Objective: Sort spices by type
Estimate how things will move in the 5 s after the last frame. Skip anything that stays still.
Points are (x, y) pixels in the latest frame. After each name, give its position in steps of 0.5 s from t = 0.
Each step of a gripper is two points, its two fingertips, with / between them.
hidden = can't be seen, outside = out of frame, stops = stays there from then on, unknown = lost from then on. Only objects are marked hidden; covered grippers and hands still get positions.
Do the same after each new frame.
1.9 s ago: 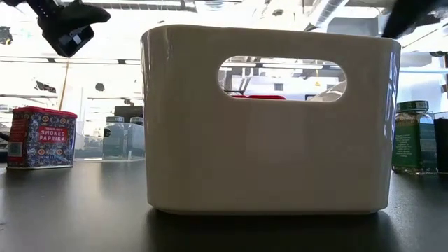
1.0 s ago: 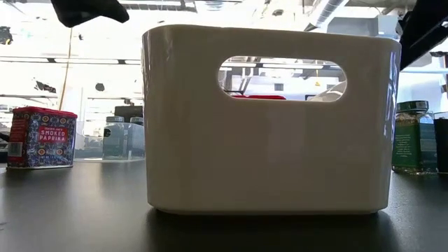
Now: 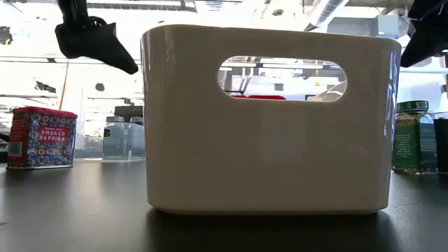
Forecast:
spice jar with green label: hidden hidden hidden hidden hidden hidden hidden hidden hidden (63, 83) (127, 72)
robot's left gripper: (134, 64)/outside (83, 61)/outside (12, 47)/outside outside outside outside outside outside (2, 142)/outside (103, 85)/(111, 73) (166, 58)/(175, 62)
robot's right gripper: (405, 22)/(397, 74) (399, 21)/(398, 74) (393, 41)/(395, 86) (393, 63)/(396, 101) (394, 64)/(395, 101) (395, 65)/(395, 101) (396, 65)/(395, 101) (396, 65)/(395, 101) (396, 65)/(395, 101) (386, 54)/(387, 92) (304, 11)/(313, 51)

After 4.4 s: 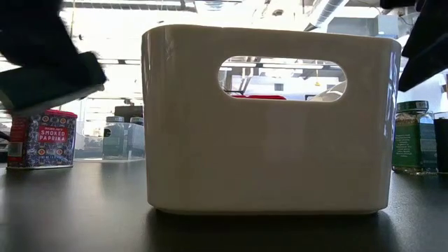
spice jar with green label: (50, 85) (114, 74) (177, 64) (241, 54) (242, 54) (242, 53) (242, 52) stops
robot's left gripper: (84, 93)/(87, 81) (156, 60)/(167, 61) (194, 56)/(200, 69) (243, 50)/(251, 53) (243, 49)/(251, 54) (239, 51)/(248, 57) (240, 51)/(249, 56) (241, 44)/(250, 50) stops
robot's right gripper: (396, 62)/(393, 98) (321, 23)/(332, 62) (254, 18)/(266, 49) (283, 41)/(296, 62) (262, 31)/(273, 58) (237, 37)/(251, 62) (230, 38)/(244, 62) (231, 40)/(243, 61) (231, 40)/(243, 61) (231, 40)/(243, 61) (234, 45)/(240, 56)

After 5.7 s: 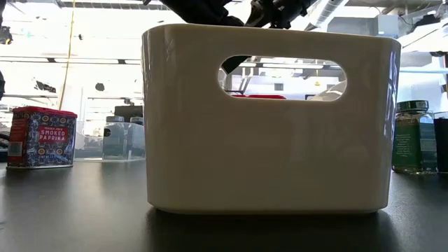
spice jar with green label: (240, 49) (242, 52) (242, 51) (252, 62) (256, 68) (248, 69) (243, 81) (243, 106) hidden hidden hidden
robot's left gripper: (240, 46)/(249, 53) (235, 46)/(247, 56) (230, 46)/(243, 57) (229, 49)/(240, 61) (235, 82)/(239, 77) (193, 47)/(192, 29) (181, 50)/(178, 32) (179, 55)/(175, 39) (179, 56)/(175, 40) (177, 58)/(174, 44) (177, 59)/(174, 44)
robot's right gripper: (234, 45)/(240, 56) (235, 47)/(242, 58) (236, 48)/(242, 59) (242, 58)/(249, 68) (245, 63)/(252, 72) (239, 61)/(245, 70) (235, 83)/(238, 88) (233, 113)/(234, 114) (234, 132)/(233, 132) (232, 137)/(230, 136) (229, 137)/(228, 135)

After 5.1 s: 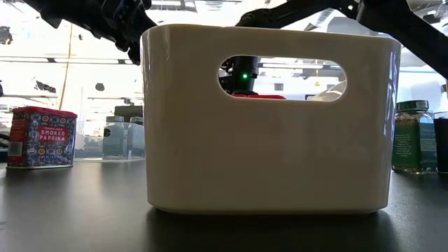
robot's left gripper: (177, 59)/(174, 44) (177, 60)/(174, 44) (177, 60)/(174, 45) (177, 60)/(174, 45) (177, 60)/(174, 45) (177, 61)/(174, 45) (176, 61)/(174, 45) (176, 63)/(173, 48) (172, 69)/(169, 54) (150, 43)/(143, 23) (135, 39)/(125, 18)
robot's right gripper: (229, 137)/(228, 135) (228, 136)/(227, 135) (229, 136)/(229, 135) (226, 136)/(228, 134) (228, 136)/(229, 134) (227, 136)/(228, 134) (227, 136)/(228, 134) (229, 115)/(232, 115) (252, 88)/(260, 92) (295, 82)/(308, 90) (336, 83)/(355, 90)

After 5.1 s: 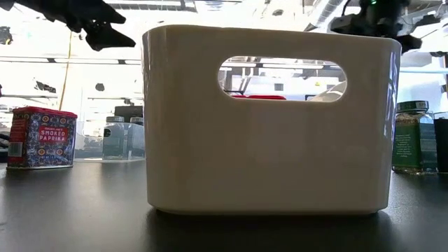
robot's left gripper: (134, 43)/(124, 22) (134, 44)/(124, 24) (132, 48)/(128, 18) (135, 64)/(148, 42) (131, 43)/(143, 16) (129, 39)/(135, 11) (116, 51)/(132, 29) (68, 91)/(89, 83) (48, 117)/(71, 110) (37, 123)/(61, 118) (35, 122)/(50, 118)
robot's right gripper: (348, 85)/(368, 91) (365, 77)/(387, 84) (368, 76)/(387, 84) (368, 76)/(383, 84) (343, 29)/(343, 48) (336, 23)/(327, 49) (339, 42)/(332, 66) stops

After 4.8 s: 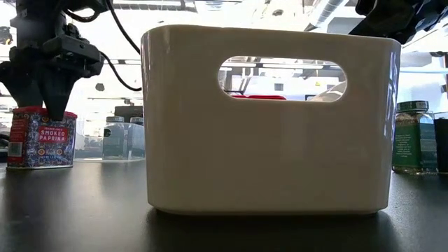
smoked paprika tin with red lid: (42, 138) (48, 137) (107, 72) (165, 38) (221, 48) (266, 60) (264, 81) (257, 113) (254, 123) (253, 127) (253, 127)
robot's left gripper: (33, 122)/(52, 118) (40, 121)/(55, 117) (99, 71)/(107, 58) outside outside (237, 58)/(244, 31) (243, 58)/(247, 31) (232, 92)/(235, 74) (239, 93)/(245, 70) (242, 93)/(247, 69) (244, 86)/(253, 60)
robot's right gripper: (340, 45)/(334, 69) (340, 45)/(334, 69) (344, 54)/(338, 77) (345, 57)/(342, 81) (357, 78)/(354, 97) (359, 82)/(357, 100) stops

